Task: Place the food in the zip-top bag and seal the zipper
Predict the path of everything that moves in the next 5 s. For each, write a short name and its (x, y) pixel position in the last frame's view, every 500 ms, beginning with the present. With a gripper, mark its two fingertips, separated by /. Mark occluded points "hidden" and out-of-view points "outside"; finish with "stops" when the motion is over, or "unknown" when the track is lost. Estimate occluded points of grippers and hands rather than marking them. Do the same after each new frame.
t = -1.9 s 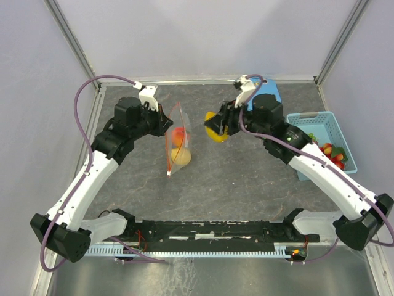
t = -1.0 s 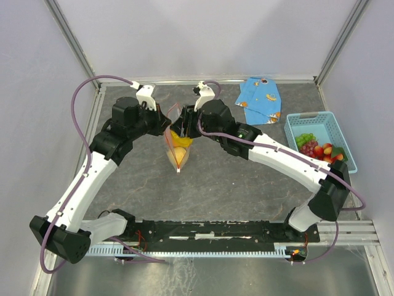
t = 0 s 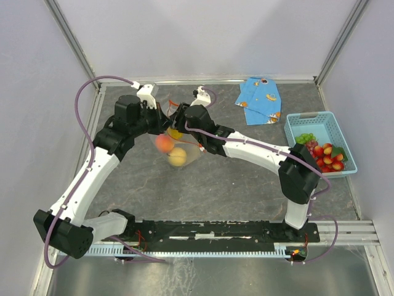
clear zip-top bag with orange zipper: (176, 138) (178, 139) (208, 154) (207, 162) (206, 165) (205, 168) (205, 169) (205, 166) (203, 154) (198, 146) (188, 143)
yellow starfruit: (176, 131) (182, 133) (207, 138) (208, 150) (204, 157) (201, 164) (199, 167) (200, 167) (197, 153) (191, 144) (182, 139)
red-orange peach: (164, 144) (163, 145) (198, 161) (195, 171) (195, 176) (194, 181) (194, 183) (195, 183) (195, 168) (190, 159) (180, 155)
round pale yellow fruit: (177, 157) (177, 155) (213, 173) (211, 183) (211, 186) (212, 189) (212, 190) (213, 189) (212, 175) (206, 167) (193, 166)
robot's left gripper: (173, 123)/(173, 123) (185, 128)/(185, 128) (202, 140)/(202, 140) (201, 149)/(201, 149) (195, 150)/(195, 150) (193, 152)/(193, 152) (190, 154)/(190, 154) (190, 154)/(190, 154) (189, 133)/(189, 133) (179, 126)/(179, 126) (170, 124)/(170, 124)
robot's right gripper: (168, 119)/(177, 120) (177, 125)/(185, 126) (199, 124)/(209, 123) (194, 147)/(203, 146) (186, 151)/(195, 151) (185, 154)/(198, 152) (203, 144)/(216, 137) (219, 149)/(219, 149) (214, 129)/(214, 129) (217, 125)/(217, 125) (207, 131)/(213, 128)

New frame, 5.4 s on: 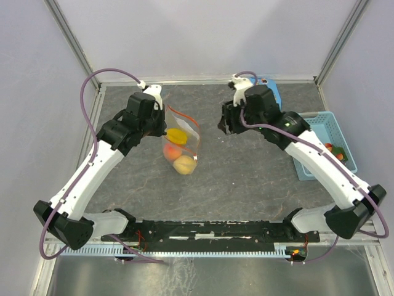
clear zip-top bag with orange zipper: (181, 142) (174, 145) (172, 147) (171, 147) (171, 147) (173, 147) (174, 148) stops
yellow starfruit: (177, 136) (171, 139) (170, 141) (170, 142) (169, 143) (171, 144) (174, 145) stops
red-orange peach: (172, 152) (165, 153) (163, 156) (163, 156) (163, 157) (164, 157) (166, 158) stops
round pale yellow fruit: (184, 165) (176, 168) (173, 171) (174, 171) (174, 171) (174, 172) stops
green grape bunch: hidden (305, 140) (305, 140) (304, 140) (301, 141) (301, 139) (298, 133) (273, 126) (233, 122) (196, 122) (181, 128)
robot's right gripper: (219, 125)/(229, 121) (268, 128)/(283, 130) (298, 125)/(312, 134) (294, 133)/(307, 142) (293, 136)/(302, 142) (300, 133)/(302, 135) (301, 123)/(303, 125) (271, 114)/(273, 115) (228, 115)/(231, 114) (189, 116)/(191, 115) (173, 120)/(175, 119)

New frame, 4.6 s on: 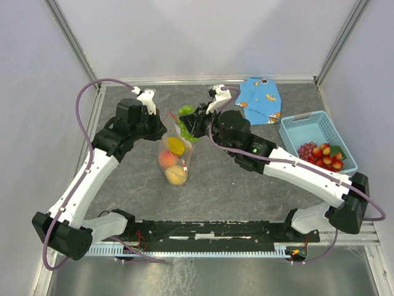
green grape bunch: (187, 123) (179, 131) (185, 150) (181, 159) stops
robot's right gripper: (181, 116)/(184, 115) (173, 125)/(176, 125) (176, 144)/(180, 142) (177, 147)/(187, 143) (200, 135)/(213, 130) (251, 135)/(268, 136) (290, 141)/(306, 149) (300, 143)/(314, 153) (293, 148)/(305, 157) (296, 147)/(301, 151) (301, 135)/(306, 139)

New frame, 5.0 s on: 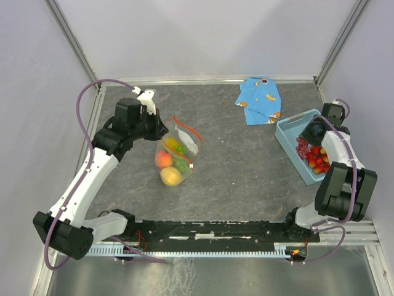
clear zip-top bag with orange zipper: (177, 151) (177, 151) (177, 151) (177, 151) (177, 151) (177, 152) (175, 154) (175, 154) (175, 154) (182, 149) (186, 146)
yellow starfruit: (172, 145) (172, 145) (172, 145) (172, 145) (172, 145) (172, 146) (173, 146) (173, 147) (174, 147) (186, 142) (193, 139)
red-orange peach: (164, 159) (164, 159) (164, 160) (164, 160) (164, 160) (164, 160) (164, 160) (162, 159) (162, 158) (178, 153) (187, 150)
round pale yellow fruit: (171, 176) (171, 176) (171, 176) (171, 177) (171, 177) (170, 177) (167, 177) (166, 177) (166, 177) (181, 173) (190, 170)
green grape bunch: (180, 158) (180, 158) (180, 159) (180, 159) (180, 160) (180, 161) (180, 161) (179, 160) (179, 159) (191, 155) (198, 153)
red grape bunch: (303, 146) (293, 133) (256, 123) (211, 120) (186, 128) (179, 143) (177, 161) (171, 164) (168, 165) (180, 162) (188, 161)
robot's right gripper: (301, 136)/(306, 140) (292, 124)/(297, 126) (256, 114)/(260, 115) (206, 112)/(210, 112) (176, 121)/(180, 121) (171, 144)/(175, 143) (169, 159)/(178, 157) (176, 150)/(188, 147) (188, 142)/(200, 139) (190, 137)/(190, 137) (193, 132)/(193, 132)

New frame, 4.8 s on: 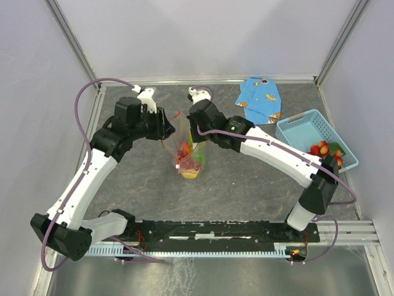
clear zip-top bag with orange zipper: (186, 146) (186, 146) (186, 147) (185, 143) (180, 143) (175, 146) (174, 147) stops
yellow starfruit: (193, 139) (193, 138) (193, 138) (192, 132) (181, 135) (172, 140) (169, 142) (168, 143) stops
red-orange peach: (187, 150) (187, 150) (186, 151) (184, 145) (173, 148) (164, 153) (161, 154) stops
round pale yellow fruit: (190, 170) (190, 170) (190, 171) (186, 165) (177, 166) (169, 171) (166, 172) stops
green grape bunch: (198, 153) (198, 153) (198, 154) (196, 147) (188, 146) (181, 149) (178, 150) stops
red grape bunch: (188, 161) (188, 161) (188, 162) (185, 157) (177, 157) (169, 160) (166, 161) stops
red lychee bunch with leaves: (326, 155) (326, 155) (326, 155) (326, 155) (326, 155) (325, 156) (321, 158) (314, 160) (308, 162) stops
light blue plastic basket: (316, 146) (316, 146) (316, 146) (316, 146) (316, 146) (316, 146) (314, 147) (309, 149) (304, 152) stops
robot's left gripper: (167, 129)/(175, 130) (156, 132)/(166, 132) (166, 140)/(166, 140) (165, 129)/(165, 129) (165, 130)/(165, 130) (162, 131)/(162, 131) stops
robot's right gripper: (192, 133)/(192, 133) (194, 133)/(194, 133) (195, 132)/(195, 132) (204, 129)/(204, 129) (193, 131)/(204, 127) (238, 125)/(257, 121) (273, 139)/(294, 142) (269, 145)/(288, 150) (264, 138)/(284, 144) (293, 148)/(311, 160) (286, 151)/(302, 164)

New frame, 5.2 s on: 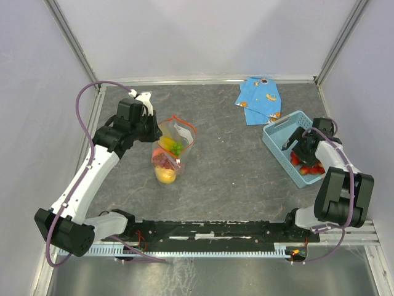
clear zip-top bag with orange zipper: (172, 148) (172, 148) (172, 148) (172, 148) (172, 148) (172, 148) (172, 148) (172, 149) (179, 154) (185, 157) (186, 158)
yellow starfruit: (167, 144) (167, 144) (167, 144) (167, 144) (167, 144) (167, 144) (167, 144) (168, 145) (178, 146) (190, 149) (192, 150)
red-orange peach: (160, 156) (160, 156) (160, 156) (160, 156) (160, 156) (160, 156) (160, 156) (161, 157) (167, 156) (176, 155) (178, 156)
green grape bunch: (176, 150) (176, 150) (176, 150) (176, 150) (176, 150) (176, 150) (176, 150) (177, 151) (183, 155) (191, 161) (192, 164)
red grape bunch: (164, 162) (164, 162) (164, 162) (164, 162) (164, 162) (164, 162) (164, 162) (165, 162) (168, 163) (174, 163) (176, 165)
red lychee bunch with leaves: (307, 161) (296, 149) (292, 143) (292, 143) (292, 143) (289, 141) (292, 142) (299, 141) (288, 129) (256, 123) (217, 146)
robot's left gripper: (161, 133)/(161, 133) (161, 133)/(161, 133) (161, 133)/(161, 133) (162, 134)/(162, 134) (162, 134)/(162, 134) (162, 134)/(162, 134) (162, 134)/(162, 134) (164, 134)/(164, 134) (170, 135)/(170, 135) (182, 139)/(182, 139) (189, 142)/(189, 142)
robot's right gripper: (283, 149)/(298, 162) (279, 129)/(292, 141) (284, 125)/(299, 135) (305, 139)/(315, 154) (314, 142)/(314, 157) (307, 141)/(306, 146) (311, 144)/(311, 144) (321, 132)/(321, 132) (315, 113)/(315, 113) (264, 100)/(264, 100) (212, 121)/(212, 121)

